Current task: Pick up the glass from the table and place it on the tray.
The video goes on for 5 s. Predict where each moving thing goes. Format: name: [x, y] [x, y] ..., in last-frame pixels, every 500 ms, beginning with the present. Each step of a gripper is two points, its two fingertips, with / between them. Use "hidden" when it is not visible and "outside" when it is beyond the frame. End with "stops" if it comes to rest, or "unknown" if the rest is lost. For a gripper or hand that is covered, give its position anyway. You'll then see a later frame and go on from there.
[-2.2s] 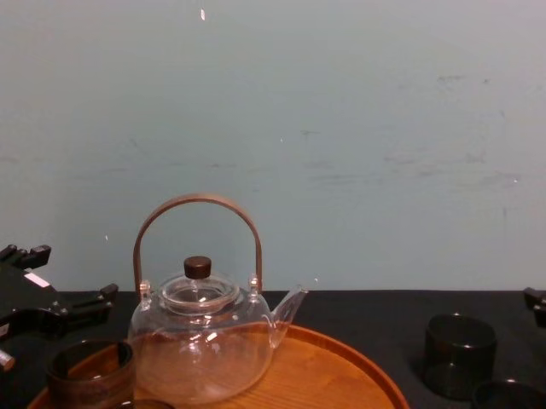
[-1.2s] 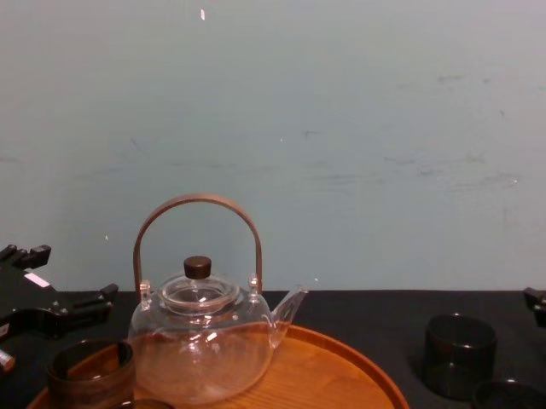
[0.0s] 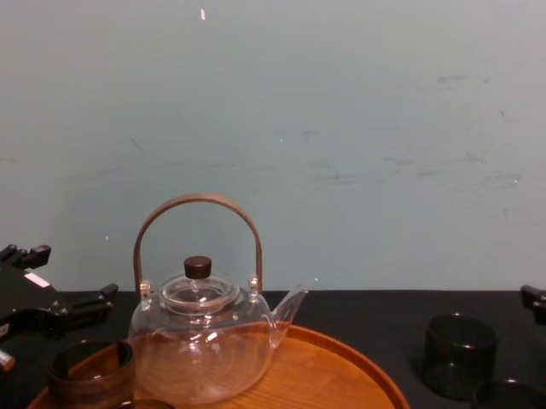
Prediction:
right gripper: [525, 295]/[544, 268] [523, 314]/[544, 283] [507, 360]/[544, 324] [505, 389]/[544, 351] outside outside outside outside outside outside outside

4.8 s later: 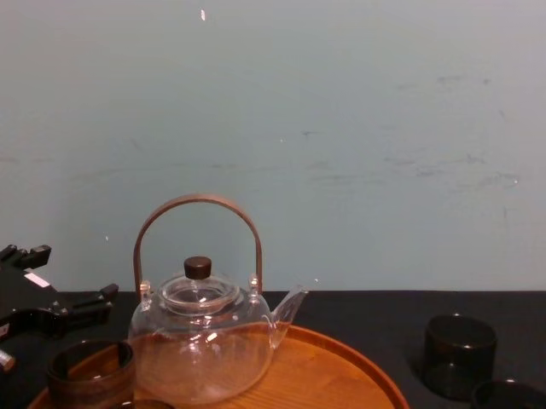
smoky glass cup: [509, 402] [509, 402] [495, 392] [404, 387] [342, 395] [280, 402] [279, 404] stops
right gripper: outside outside [449, 407]/[503, 389] [360, 407]/[415, 376] [301, 407]/[355, 392] [242, 407]/[296, 407] [241, 407]/[295, 407] [239, 407]/[296, 407] [239, 407]/[300, 395] [253, 407]/[316, 344] [355, 384]/[408, 330]

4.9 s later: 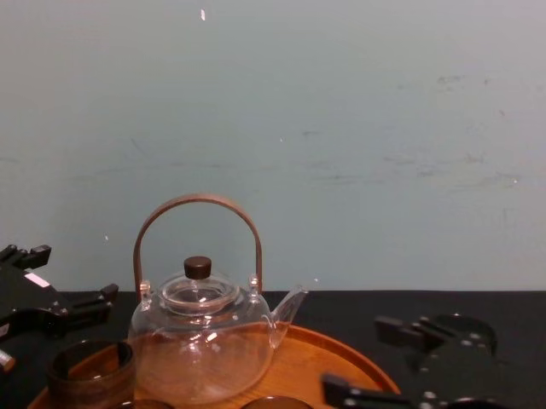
smoky glass cup: [460, 357] [460, 357] [460, 357] [460, 357] [460, 357] [460, 357] [460, 357] [460, 356] [461, 348] [440, 320] [391, 322]
right gripper: [327, 388]/[380, 329] [467, 371]/[524, 332] [510, 370]/[544, 337] [472, 361]/[530, 339] [447, 359]/[501, 336] [435, 358]/[488, 334] [427, 356]/[479, 333] [427, 355]/[476, 333] [427, 348]/[476, 326] [405, 323]/[455, 296] [358, 328]/[406, 294]

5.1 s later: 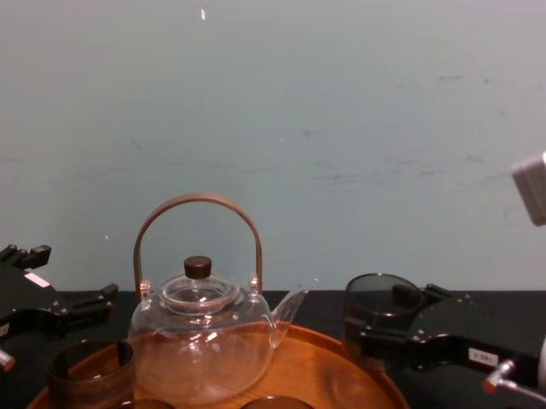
smoky glass cup: [381, 322] [352, 328] [335, 349] [333, 360] [333, 362] [333, 362] [333, 362] [331, 367] stops
right gripper: [349, 329]/[397, 294] [319, 335]/[367, 301] [303, 355]/[351, 320] [301, 368]/[348, 332] [300, 371]/[347, 334] [301, 370]/[348, 334] [301, 370]/[348, 333] [300, 372]/[352, 332] [300, 372]/[352, 333] [301, 372]/[352, 335] [306, 351]/[358, 315]

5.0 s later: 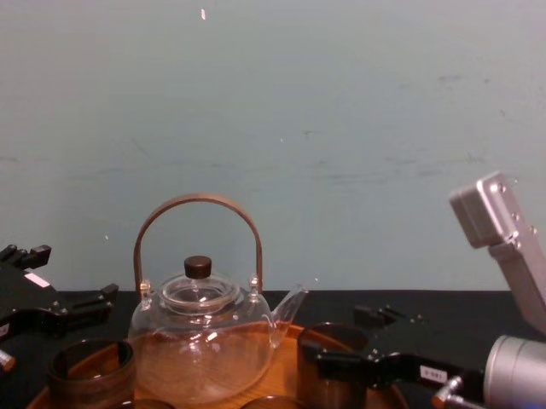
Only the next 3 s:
right gripper: [306, 351]/[358, 315] [319, 310]/[371, 275] [343, 278]/[397, 243] [406, 267]/[462, 234] [467, 274]/[525, 245] [472, 304]/[530, 275] [468, 321]/[526, 291]

